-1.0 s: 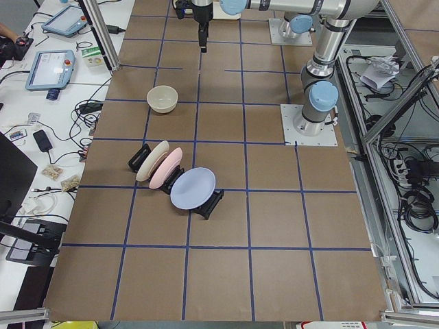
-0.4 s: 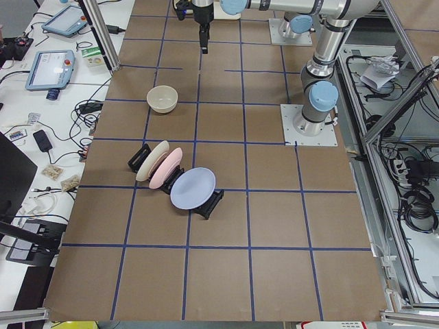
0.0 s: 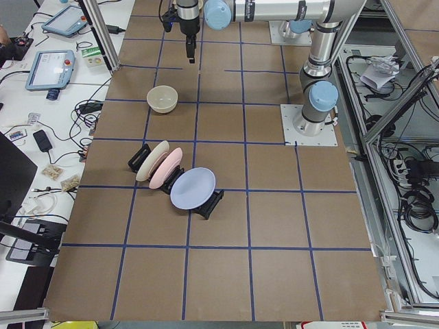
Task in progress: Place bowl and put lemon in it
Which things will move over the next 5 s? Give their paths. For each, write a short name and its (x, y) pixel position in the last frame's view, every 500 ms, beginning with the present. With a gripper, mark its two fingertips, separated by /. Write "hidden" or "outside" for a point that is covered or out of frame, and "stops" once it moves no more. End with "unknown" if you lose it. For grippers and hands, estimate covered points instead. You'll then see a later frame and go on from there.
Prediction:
cream bowl: (163, 99) (163, 99) (163, 99) (163, 99) (163, 97) (163, 95) (164, 93) (179, 66) (187, 62) (193, 63) (194, 63)
right gripper: (192, 63)/(191, 60) (170, 88)/(169, 84) (165, 102)/(164, 98) (163, 116)/(162, 110) (163, 113)/(162, 108) (163, 109)/(163, 105) (163, 106)/(163, 103) (178, 79)/(177, 76) (187, 74)/(187, 71) (194, 74)/(194, 71) (195, 75)/(195, 71)

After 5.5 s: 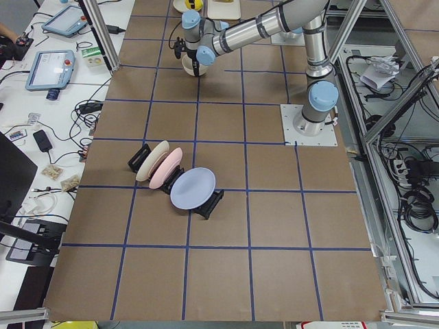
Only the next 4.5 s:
yellow lemon: (194, 4) (195, 6) hidden hidden (195, 55) (196, 59) (197, 63) stops
right gripper: (197, 76)/(196, 72) (194, 74)/(194, 70) (194, 69)/(194, 65) (201, 63)/(201, 59) (206, 59)/(206, 56) stops
left gripper: (193, 8)/(193, 1) (194, 17)/(194, 10) (194, 33)/(195, 25) (194, 48)/(195, 40) (195, 59)/(195, 51) (195, 64)/(196, 55) (197, 65)/(197, 57) (199, 55)/(200, 47) (202, 45)/(202, 38) (204, 37)/(204, 30)

